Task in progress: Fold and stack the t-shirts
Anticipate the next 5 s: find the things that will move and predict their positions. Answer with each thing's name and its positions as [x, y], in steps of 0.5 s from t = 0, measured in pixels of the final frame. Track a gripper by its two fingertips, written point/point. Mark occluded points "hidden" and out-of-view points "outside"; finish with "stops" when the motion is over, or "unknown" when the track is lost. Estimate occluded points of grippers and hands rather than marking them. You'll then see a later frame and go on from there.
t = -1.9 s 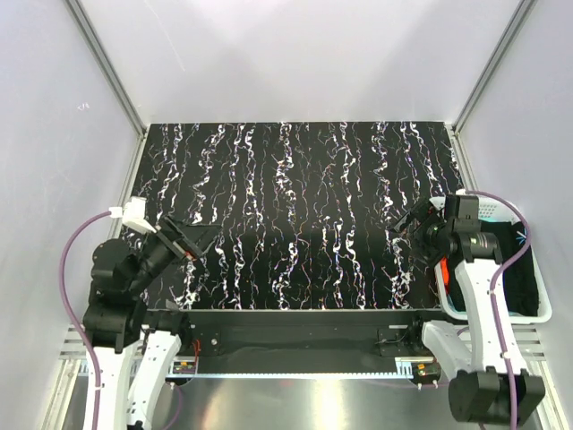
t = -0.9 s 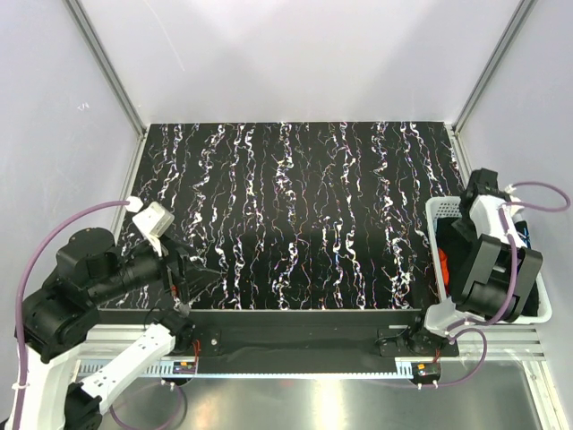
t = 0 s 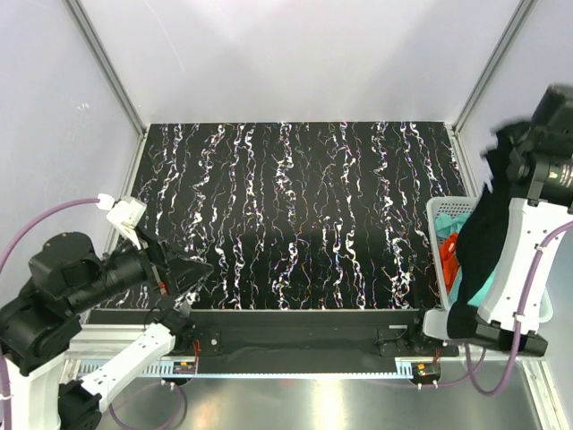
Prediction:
black t-shirt with blue star: [491, 228] [383, 169] [325, 222] [315, 240] [315, 240] [317, 238] [292, 199] [298, 216] [321, 202] [274, 236] [246, 249]
left gripper: [213, 268]/[199, 261] [204, 248]/[199, 249] [245, 239]/[235, 238] [263, 277]/[250, 263] [270, 294]/[261, 281] [268, 279]/[263, 272] [249, 182]/[247, 178] [282, 162]/[280, 157] [265, 140]/[264, 136] [222, 165]/[220, 161] [208, 190]/[206, 187]
right gripper: [501, 134]/[506, 140] [386, 114]/[390, 121] [339, 231]/[349, 247] [315, 273]/[331, 283] [301, 286]/[312, 292] [301, 285]/[307, 289] [322, 173]/[324, 178] [378, 129]/[380, 135] [365, 98]/[367, 105] [331, 77]/[332, 91] [308, 137]/[321, 146]

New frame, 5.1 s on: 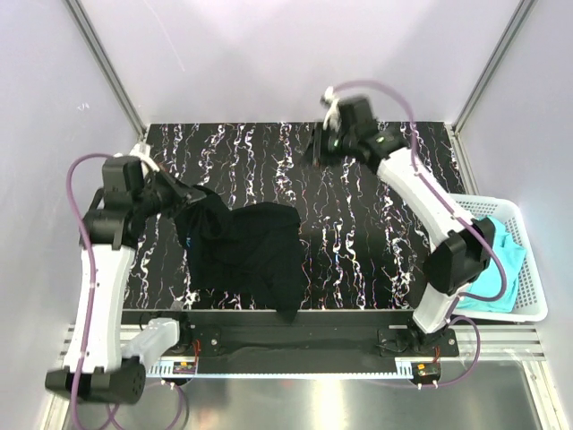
black t-shirt with blue star: [242, 249] [244, 253] [263, 241] [312, 234] [293, 241] stops
left gripper: [206, 196]/[204, 193] [204, 217]/[202, 214] [227, 209]/[225, 205] [236, 196]/[234, 192] [190, 215]/[182, 199] [249, 234]/[277, 225] [278, 223]/[319, 214] [272, 226]/[311, 215] [270, 228]/[302, 223] [269, 228]/[300, 227] [272, 228]/[295, 228]
right gripper: [303, 159]/[319, 166] [267, 265]/[273, 263] [298, 243]/[305, 243] [351, 233]/[368, 236] [354, 233]/[372, 236] [350, 242]/[371, 242] [349, 251]/[373, 250] [346, 254]/[367, 253] [343, 250]/[364, 249] [339, 244]/[359, 243] [337, 242]/[355, 241]

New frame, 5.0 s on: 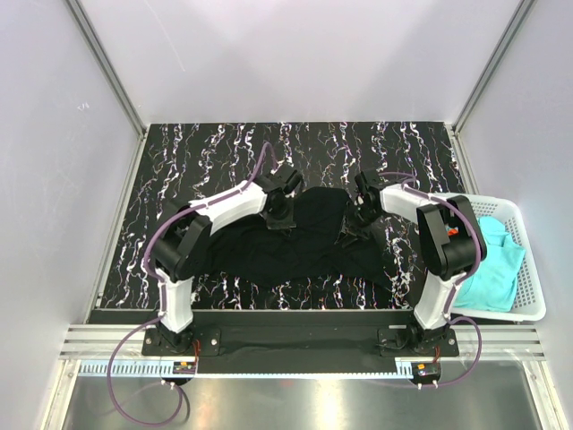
black t-shirt with blue star: [291, 242] [291, 242] [291, 243] [291, 243] [292, 230] [294, 208] stops
left gripper: [272, 228]/[295, 228] [242, 253]/[249, 250] [214, 284]/[226, 275] [225, 243]/[253, 236] [233, 212]/[262, 207] [241, 185]/[267, 181] [226, 219]/[240, 216] [221, 262]/[236, 258] [219, 254]/[238, 254] [225, 251]/[239, 250] [228, 251]/[239, 249]
right gripper: [337, 242]/[355, 241] [335, 239]/[349, 240] [334, 238]/[348, 239] [336, 238]/[351, 238] [339, 227]/[357, 228] [343, 205]/[367, 209] [357, 196]/[384, 200] [356, 239]/[381, 249] [355, 254]/[374, 265] [356, 255]/[375, 267] [359, 248]/[376, 266]

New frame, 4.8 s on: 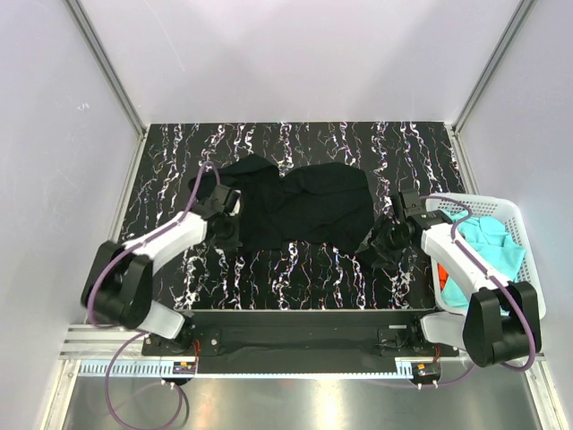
black t-shirt with blue star: [294, 207] [294, 207] [294, 207] [294, 207] [294, 207] [294, 207] [294, 207] [294, 207] [294, 204] [255, 176] [206, 220]
left gripper: [227, 250]/[240, 248] [232, 254]/[238, 251] [234, 248]/[238, 245] [233, 244]/[237, 241] [233, 243]/[236, 240] [234, 244]/[237, 242] [235, 246]/[239, 243] [235, 245]/[238, 242] [231, 225]/[235, 222] [160, 122]/[159, 115] outside
right gripper: [356, 252]/[375, 266] [365, 241]/[379, 265] [373, 236]/[384, 266] [377, 234]/[398, 261] [353, 245]/[371, 255] [337, 257]/[358, 263] [338, 263]/[367, 278] [343, 263]/[366, 272] [347, 249]/[361, 257] [363, 169]/[370, 174] [426, 116]/[430, 121]

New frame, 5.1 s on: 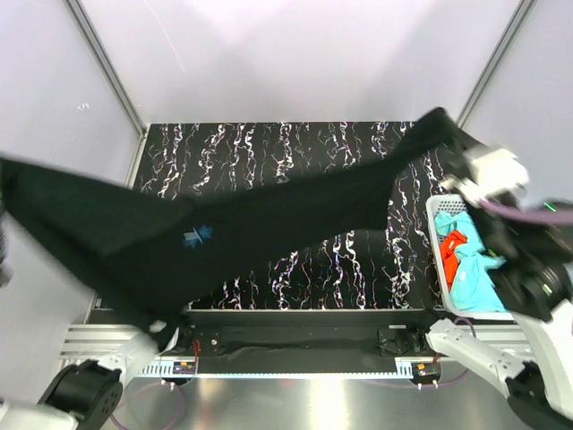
black t-shirt with blue star: [199, 231] [250, 226] [277, 183] [194, 164] [249, 222] [273, 223] [285, 181] [286, 193] stops
left gripper: outside outside [180, 47]/[179, 39] outside [116, 22]/[113, 13] [204, 86]/[207, 81] [215, 81]/[217, 75] [208, 125]/[193, 96] [205, 202]/[191, 179] [203, 226]/[201, 206] [200, 250]/[210, 233]
right gripper: [438, 111]/[442, 116] [391, 118]/[396, 123] [380, 104]/[382, 111] [451, 109]/[451, 118] [388, 95]/[390, 102] [353, 125]/[358, 128] [364, 126]/[370, 127] [359, 127]/[395, 127] [346, 180]/[373, 188] [313, 213]/[336, 218] [280, 246]/[299, 248]

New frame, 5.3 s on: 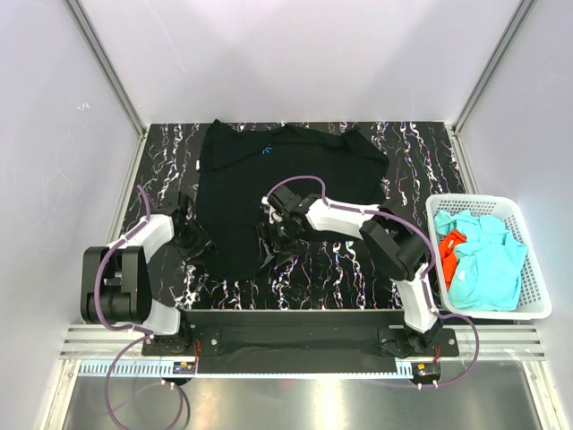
left gripper: [199, 263]/[216, 248] [202, 261]/[213, 247] [205, 259]/[211, 247] [207, 249]/[211, 240] [208, 238]/[212, 232] [212, 224]/[215, 220] [208, 228]/[216, 220] [228, 239]/[215, 218] [238, 235]/[220, 214] [238, 236]/[220, 216] [237, 240]/[219, 221]
right gripper: [262, 264]/[279, 264] [265, 262]/[277, 262] [268, 260]/[275, 260] [270, 253]/[276, 254] [273, 245]/[277, 246] [274, 230]/[278, 232] [299, 219]/[312, 222] [320, 223]/[336, 228] [335, 223]/[351, 231] [339, 221]/[355, 230] [340, 220]/[355, 229]

